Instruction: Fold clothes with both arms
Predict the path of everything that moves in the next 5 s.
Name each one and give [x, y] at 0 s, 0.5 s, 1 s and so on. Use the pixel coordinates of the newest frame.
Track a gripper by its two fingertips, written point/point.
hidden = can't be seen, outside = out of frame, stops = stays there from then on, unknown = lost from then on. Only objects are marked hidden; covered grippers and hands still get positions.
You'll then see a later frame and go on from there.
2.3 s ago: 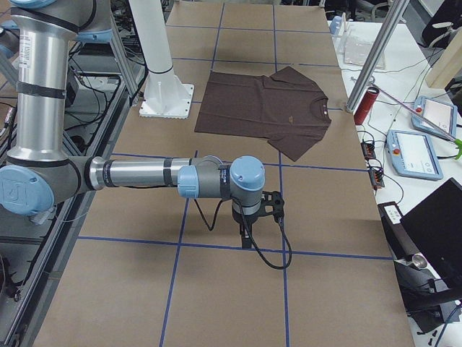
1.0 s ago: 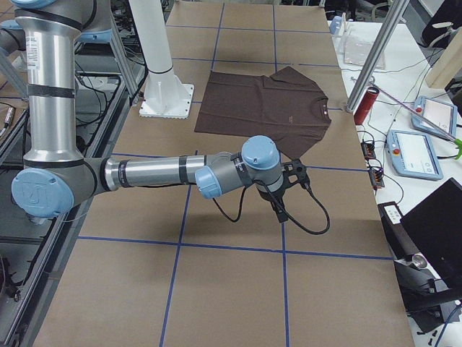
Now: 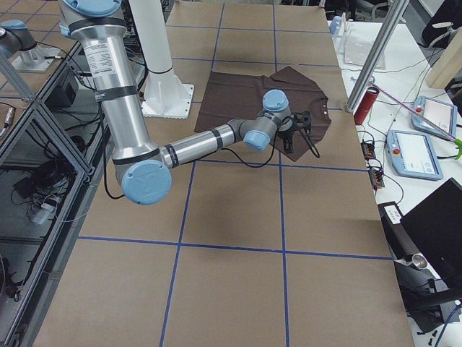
robot's right gripper: [290, 138]/[291, 152] [293, 139]/[294, 149] [296, 148]/[296, 156] [296, 152]/[296, 160] [294, 154]/[295, 162] [294, 156]/[294, 163] [295, 157]/[295, 159] [298, 146]/[298, 146] [296, 122]/[296, 123] [292, 118]/[292, 118] [295, 111]/[295, 117]

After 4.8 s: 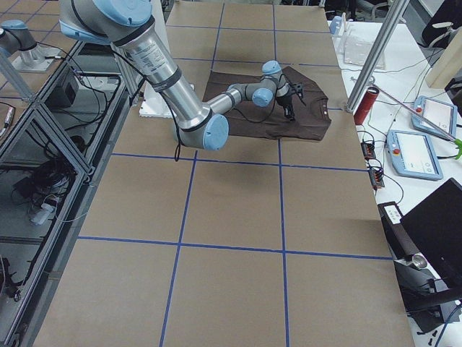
robot's left gripper: outside outside outside [297, 4]/[294, 10] [301, 34]/[301, 38] [295, 52]/[297, 56] [292, 58]/[293, 63] [292, 61]/[292, 67] [289, 65]/[289, 71] stops
robot's right gripper: [293, 118]/[293, 119] [300, 97]/[300, 109] [316, 95]/[319, 110] [321, 124]/[328, 142] [320, 136]/[327, 155] [319, 138]/[326, 157] [319, 139]/[326, 157] stops

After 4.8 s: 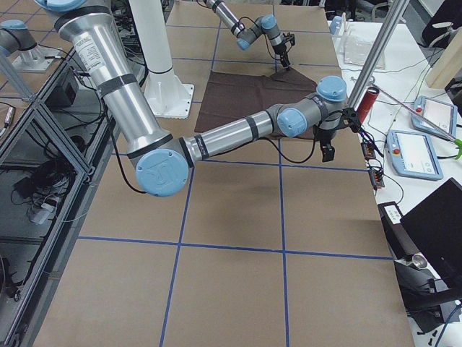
robot's left gripper: [288, 67]/[288, 72] [288, 70]/[288, 70] [287, 69]/[287, 69] [287, 80]/[287, 80] [288, 81]/[289, 85] [281, 70]/[282, 79] [261, 66]/[260, 73] [235, 68]/[234, 74] [222, 69]/[222, 75] [218, 70]/[217, 75] [215, 71]/[215, 76]
robot's right gripper: [318, 141]/[325, 160] [318, 141]/[325, 160] [317, 142]/[324, 161] [317, 142]/[324, 161] [316, 140]/[323, 159] [304, 131]/[308, 149] [266, 111]/[263, 127] [221, 107]/[215, 122] [208, 105]/[202, 120] stops

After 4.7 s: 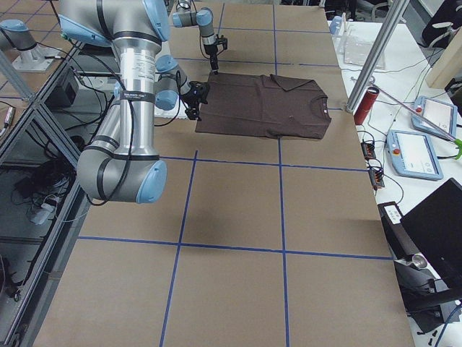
robot's right gripper: [206, 105]/[201, 120] [206, 105]/[201, 120] [206, 105]/[201, 120] [207, 105]/[201, 121] [207, 106]/[201, 121] [207, 106]/[201, 121] [206, 109]/[201, 124] [206, 117]/[202, 128] [204, 120]/[200, 128] [201, 125]/[198, 132] [200, 125]/[197, 132]

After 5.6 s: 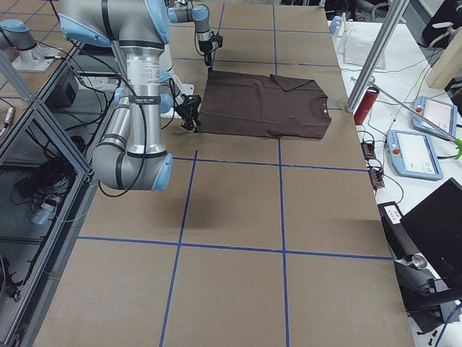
dark brown T-shirt: [263, 106] [263, 106] [263, 106] [263, 106] [263, 106] [263, 105] [261, 104] [256, 101] [251, 98] [254, 98] [259, 99]
robot's left gripper: [210, 72]/[210, 72] [210, 72]/[210, 72] [210, 72]/[210, 72] [210, 72]/[210, 72] [210, 72]/[210, 72] [210, 72]/[210, 72] [206, 66]/[205, 66] [193, 39]/[193, 39] [206, 37]/[206, 37] [233, 34]/[233, 35] [256, 43]/[256, 43]
robot's right gripper: [200, 126]/[197, 133] [200, 128]/[199, 130] [200, 129]/[200, 129] [201, 126]/[198, 133] [201, 127]/[198, 134] [200, 129]/[200, 129] [203, 118]/[203, 119] [191, 95]/[190, 96] [205, 90]/[205, 90] [233, 89]/[233, 89] [260, 97]/[260, 97]

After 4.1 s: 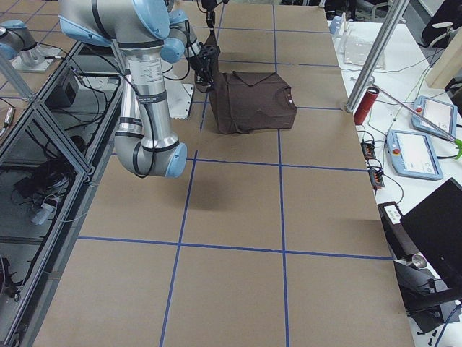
dark brown T-shirt: [250, 98] [255, 98] [260, 99] [262, 100] stops
robot's left gripper: [213, 36]/[213, 36] [240, 35]/[240, 36] [261, 46]/[261, 46] [274, 60]/[274, 60] [276, 66]/[276, 67] [277, 65]/[276, 69] [268, 56]/[266, 64] [247, 64]/[246, 68] [238, 71]/[238, 74] [234, 74]/[234, 76] [233, 76]/[233, 77]
robot's right gripper: [213, 89]/[213, 90] [240, 89]/[240, 89] [268, 102]/[267, 102] [284, 116]/[284, 117] [286, 124]/[286, 125] [286, 122]/[285, 126] [289, 113]/[287, 126] stops

